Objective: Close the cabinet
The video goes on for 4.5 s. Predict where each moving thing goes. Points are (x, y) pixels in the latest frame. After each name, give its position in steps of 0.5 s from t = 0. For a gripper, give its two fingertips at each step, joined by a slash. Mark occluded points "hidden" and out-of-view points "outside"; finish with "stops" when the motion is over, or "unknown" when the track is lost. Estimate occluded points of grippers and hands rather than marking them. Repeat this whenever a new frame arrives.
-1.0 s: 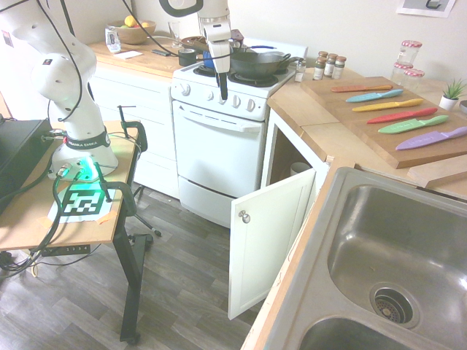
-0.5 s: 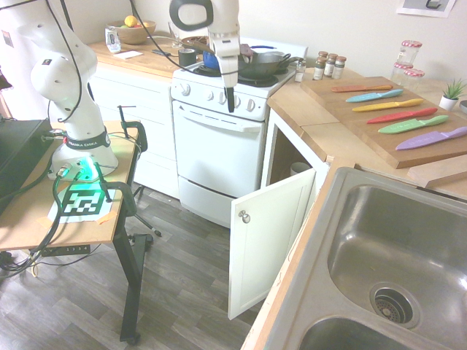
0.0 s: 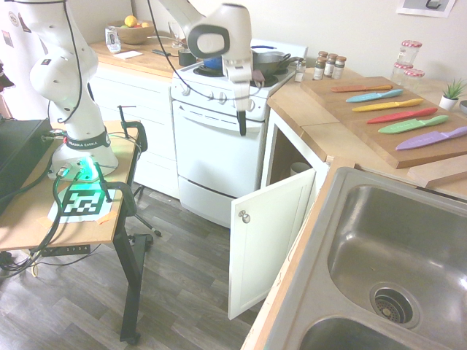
white cabinet door: (269, 240) (269, 240) (269, 240) (269, 240) (269, 240) (268, 239) (268, 238) (268, 230) (267, 222) (267, 216)
gripper: (243, 131)/(241, 121) (256, 150)/(256, 138) (255, 185)/(258, 168) (258, 200)/(262, 181) (268, 214)/(270, 193) (265, 226)/(268, 205) (265, 225)/(268, 207) (262, 224)/(264, 214) (255, 202)/(255, 201) (258, 160)/(258, 160)

